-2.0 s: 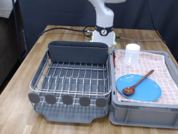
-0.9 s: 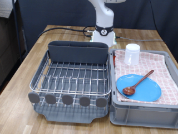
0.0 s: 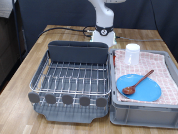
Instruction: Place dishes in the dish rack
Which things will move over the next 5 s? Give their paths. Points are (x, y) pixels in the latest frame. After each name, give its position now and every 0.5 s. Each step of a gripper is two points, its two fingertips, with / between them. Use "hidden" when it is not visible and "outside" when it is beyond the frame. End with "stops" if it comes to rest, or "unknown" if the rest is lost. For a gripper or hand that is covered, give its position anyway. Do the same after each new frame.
gripper: outside (140, 4)/(164, 7) (142, 20)/(165, 25) (142, 25)/(165, 32) (147, 34)/(169, 41) (144, 44)/(165, 50) (145, 49)/(166, 55) (145, 60)/(166, 66) (142, 69)/(162, 75) (139, 74)/(158, 81) (136, 75)/(155, 82)

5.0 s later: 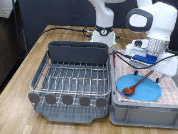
brown wooden spoon: (137, 83) (137, 83) (137, 83) (140, 81) (144, 78) (141, 64) (132, 55) (119, 48) (114, 39) (109, 32) (103, 28)
gripper: (136, 75)/(155, 82) (134, 75)/(153, 82) (137, 78)/(150, 82) (142, 80)/(145, 81) (146, 76)/(148, 76) (145, 63)/(147, 64) (140, 58)/(142, 58) (125, 48)/(126, 49) (119, 37)/(119, 38) (114, 34)/(114, 34) (108, 29)/(108, 30)

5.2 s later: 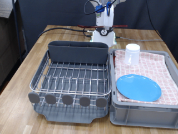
brown wooden spoon: (102, 27) (100, 29) (99, 31) (96, 33) (92, 38) (89, 43) (86, 46) stops
gripper: (107, 28)/(107, 29) (106, 30)/(106, 30) (106, 31)/(106, 32) (101, 32)/(101, 33) (97, 38)/(97, 38) (93, 40)/(93, 42) (90, 36)/(88, 42) (95, 28)/(95, 35) (110, 22)/(117, 29) (112, 25)/(123, 31) (120, 28)/(133, 35)

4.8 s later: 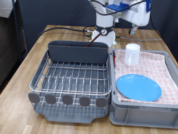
blue plate: (139, 88) (139, 88) (139, 88) (139, 88) (139, 88) (139, 88) (139, 88) (139, 88) (139, 88) (140, 88) (143, 88)
gripper: (116, 27)/(129, 34) (127, 30)/(142, 37) (131, 40)/(149, 45) (125, 55)/(141, 58) (120, 63)/(135, 66) (118, 68)/(132, 71) (118, 71)/(133, 74) (119, 74)/(134, 77) (121, 76)/(136, 78) (122, 76)/(138, 79) (127, 77)/(133, 78)

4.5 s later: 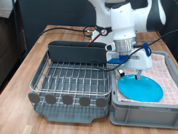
blue plate: (140, 88) (143, 88) (146, 88) (146, 86) (141, 81) (131, 70) (113, 59) (102, 53) (89, 47) (76, 42) (63, 36)
gripper: (122, 76)/(138, 79) (127, 77)/(133, 78) (129, 78)/(129, 78) (128, 75)/(129, 75) (126, 68)/(127, 68) (120, 53)/(120, 53) (102, 38)/(103, 39) (96, 34)/(96, 35) (73, 21)/(74, 21) (61, 17)/(61, 17) (56, 14)/(56, 14)

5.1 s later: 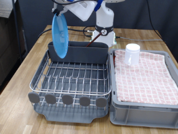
blue plate: (60, 35) (56, 42) (52, 49) (51, 55) (53, 60) (56, 65) (56, 68) (54, 71) stops
gripper: (55, 14)/(55, 15) (48, 20)/(48, 20) (45, 29)/(46, 29) (47, 36)/(48, 37) (49, 43)/(50, 43) (50, 47)/(51, 47) (52, 49)/(53, 50) (51, 49)/(60, 52) (50, 43)/(69, 48) (50, 30)/(71, 35) (61, 21)/(82, 27)

